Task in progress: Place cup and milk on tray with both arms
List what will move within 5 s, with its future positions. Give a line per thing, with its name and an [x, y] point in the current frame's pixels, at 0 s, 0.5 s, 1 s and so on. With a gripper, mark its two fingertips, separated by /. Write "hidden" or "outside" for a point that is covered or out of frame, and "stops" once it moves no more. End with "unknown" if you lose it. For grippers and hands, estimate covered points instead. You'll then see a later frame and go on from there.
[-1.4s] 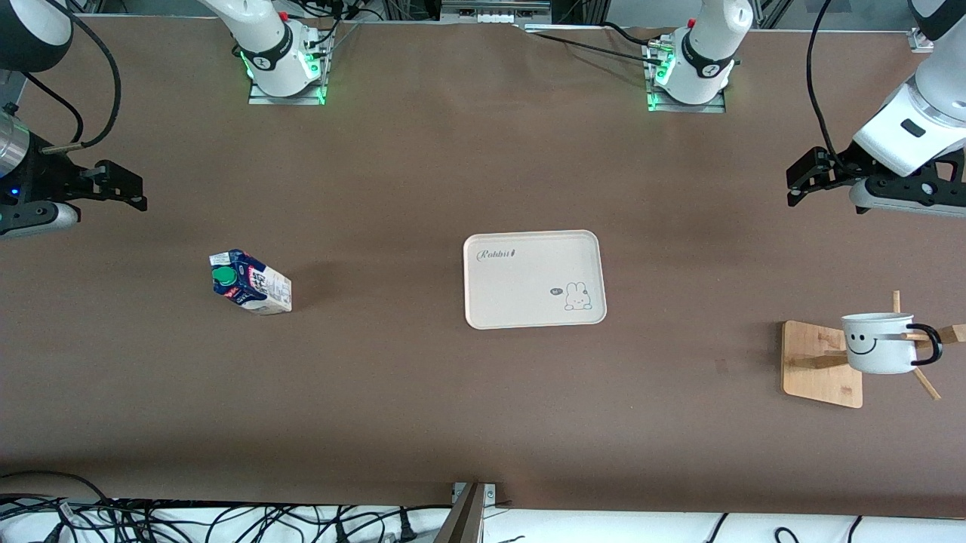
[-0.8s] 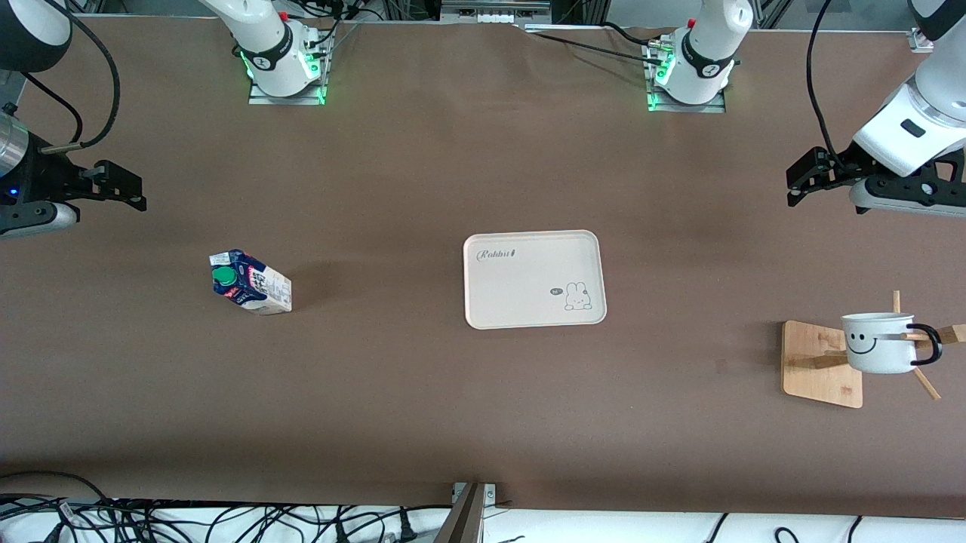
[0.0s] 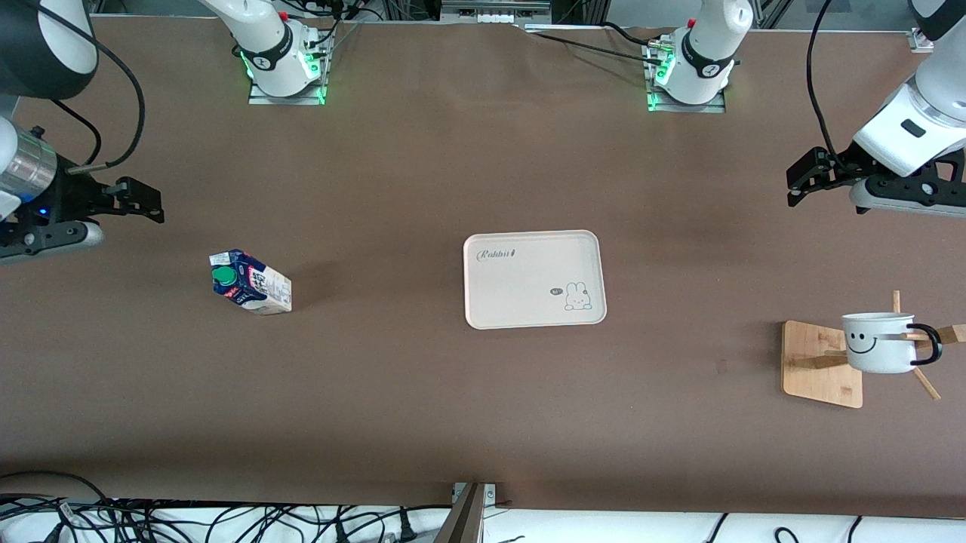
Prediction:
blue and white milk carton: [251, 282] [251, 282] [251, 282] [256, 282] [268, 282] [315, 278] [431, 266] [483, 259] stops
robot's left gripper: [792, 202]/[854, 209] [792, 202]/[854, 209] [791, 202]/[854, 210] [791, 202]/[854, 210] [791, 202]/[854, 210] [791, 201]/[853, 208] [791, 201]/[853, 208] [791, 217]/[854, 224] [784, 254]/[843, 260] [814, 297]/[869, 288] [820, 317]/[870, 308]
robot's right gripper: [99, 229]/[158, 217] [151, 264]/[201, 252] [206, 274]/[250, 267] [214, 272]/[249, 266] [221, 274]/[240, 272] [284, 264]/[304, 262] [423, 244]/[442, 241] [468, 243]/[487, 240] [467, 246]/[487, 243] [453, 252]/[499, 246] [360, 256]/[412, 254]

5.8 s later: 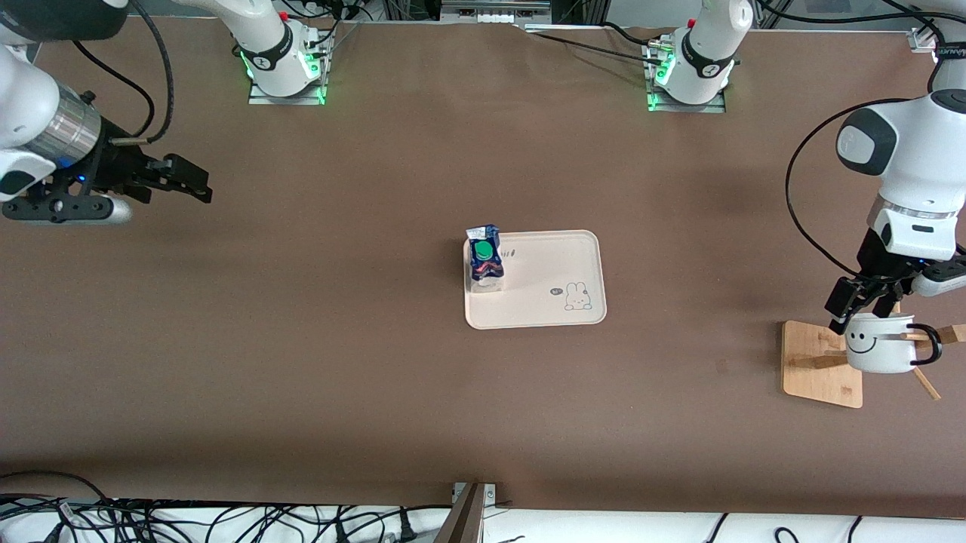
white smiley mug: [884, 342] [884, 342] [884, 342] [884, 343] [876, 345] [854, 325] [826, 291] [797, 256] [753, 205] hidden [610, 252]
robot's left gripper: [837, 332]/[877, 318] [838, 338]/[863, 323] [844, 341]/[859, 332] [851, 340]/[854, 338] [845, 341]/[847, 339] [820, 332]/[823, 331] [776, 300]/[780, 300] [769, 234]/[774, 233] [741, 166]/[746, 166] [699, 163]/[703, 163] [619, 229]/[623, 229]
robot's right gripper: [150, 197]/[206, 197] [131, 193]/[187, 191] [105, 194]/[161, 191] [102, 194]/[159, 192] [90, 195]/[149, 193] stops

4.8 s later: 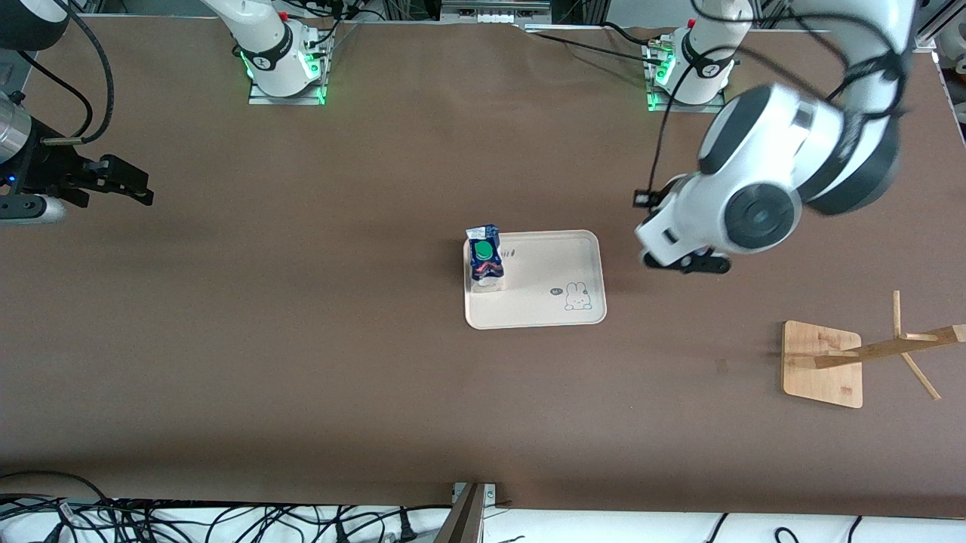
white smiley mug: hidden [608, 252] [592, 256] [576, 259] stops
robot's left gripper: [660, 196]/[664, 196] [585, 252]/[589, 252] [553, 256]/[556, 256] [552, 255]/[555, 254] [541, 257]/[559, 254] [553, 262]/[595, 256] [625, 262]/[678, 267] [721, 233]/[781, 245] [780, 216]/[842, 219] [787, 203]/[847, 204] [785, 203]/[845, 204]

